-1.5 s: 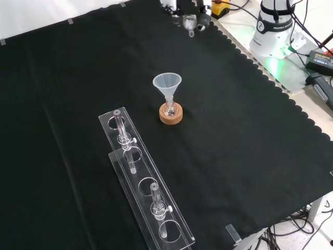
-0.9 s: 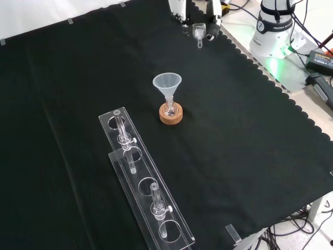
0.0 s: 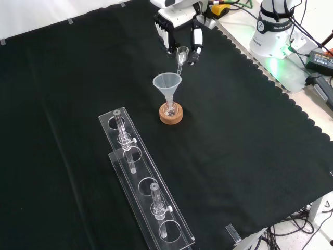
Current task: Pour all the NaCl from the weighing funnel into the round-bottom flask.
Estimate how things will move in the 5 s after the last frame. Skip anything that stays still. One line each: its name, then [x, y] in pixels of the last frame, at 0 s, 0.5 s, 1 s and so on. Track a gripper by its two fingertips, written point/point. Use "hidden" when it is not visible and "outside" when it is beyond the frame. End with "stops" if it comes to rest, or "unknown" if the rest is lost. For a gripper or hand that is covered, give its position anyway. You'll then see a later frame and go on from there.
glass weighing funnel: [182, 57] [181, 58] [180, 59] [172, 52] [175, 55] [176, 55] [174, 55] [174, 57] [175, 57] [174, 54] [173, 50]
white NaCl powder: [182, 57] [181, 58] [180, 58] [172, 52] [175, 55] [176, 55] [174, 55] [173, 58] stops
robot gripper: [171, 56]/[190, 63] [170, 57]/[189, 64] [170, 57]/[188, 66] [162, 50]/[181, 58] [165, 53]/[184, 62] [166, 54]/[184, 63] [165, 53]/[183, 63] [164, 55]/[182, 64] [165, 56]/[183, 65] [165, 52]/[183, 62] [164, 47]/[181, 58]

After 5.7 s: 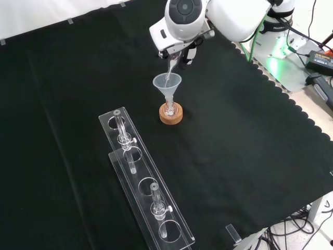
glass weighing funnel: [173, 60] [172, 56] [174, 53] [176, 52] [180, 56] [183, 60] [186, 64] [182, 57] [178, 43] [175, 16] hidden
robot gripper: [165, 58]/[183, 67] [165, 53]/[182, 61] [166, 49]/[183, 57] [169, 47]/[186, 56] [173, 51]/[189, 60] [176, 54]/[192, 64] [179, 58]/[195, 67] [175, 53]/[191, 63] [170, 39]/[187, 50] [165, 12]/[182, 28] outside

